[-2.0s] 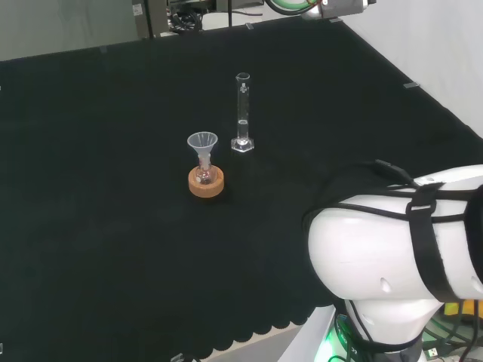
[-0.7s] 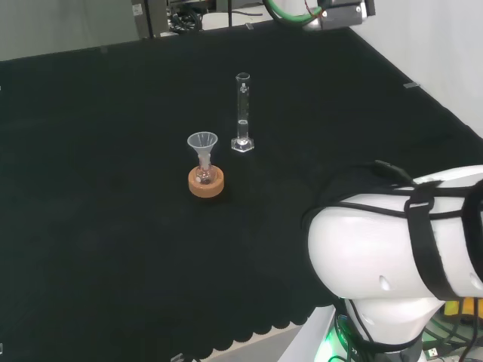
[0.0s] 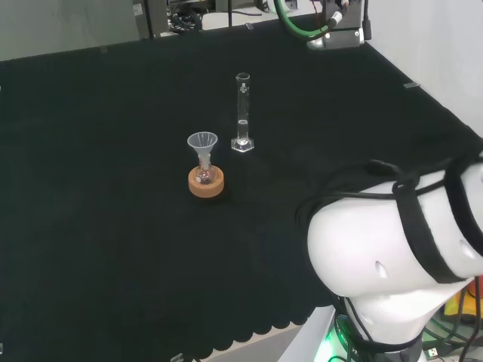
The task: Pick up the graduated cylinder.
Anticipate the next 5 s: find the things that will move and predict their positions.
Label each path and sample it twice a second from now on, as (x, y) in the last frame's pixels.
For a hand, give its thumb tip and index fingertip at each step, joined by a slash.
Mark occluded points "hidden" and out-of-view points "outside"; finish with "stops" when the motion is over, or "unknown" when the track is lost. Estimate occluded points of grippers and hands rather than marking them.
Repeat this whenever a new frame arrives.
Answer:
black and white robot hand: outside outside (261, 44)/(274, 23) (259, 55)/(272, 34) (258, 67)/(270, 46) (256, 84)/(267, 59) (255, 99)/(263, 70) (251, 104)/(259, 73) (248, 107)/(254, 73) (245, 106)/(248, 72) (241, 112)/(244, 78)

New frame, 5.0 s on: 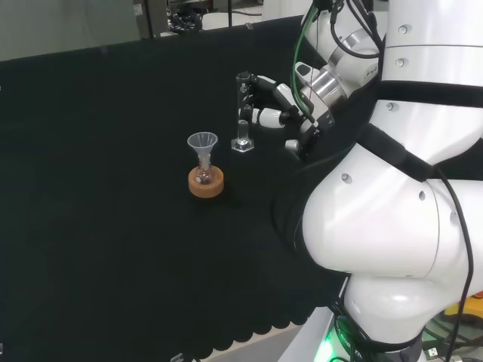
black and white robot hand: (241, 112)/(244, 78) (239, 115)/(241, 81) (238, 115)/(240, 83) (236, 115)/(237, 84) (235, 116)/(234, 86) (235, 117)/(233, 89) (235, 117)/(232, 91) (235, 115)/(234, 90) (236, 115)/(234, 92) (238, 111)/(235, 91) (240, 107)/(237, 89)

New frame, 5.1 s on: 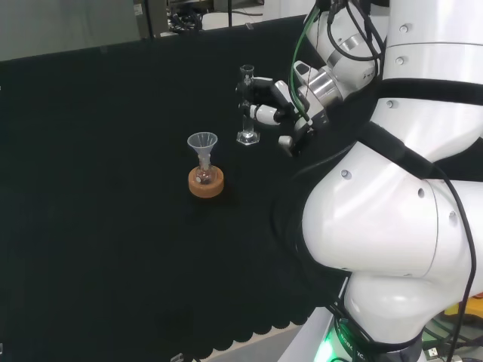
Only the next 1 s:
clear glass graduated cylinder: (248, 106) (254, 98) (260, 93)
black and white robot hand: (241, 106)/(237, 89) (247, 99)/(242, 83) (252, 94)/(246, 79)

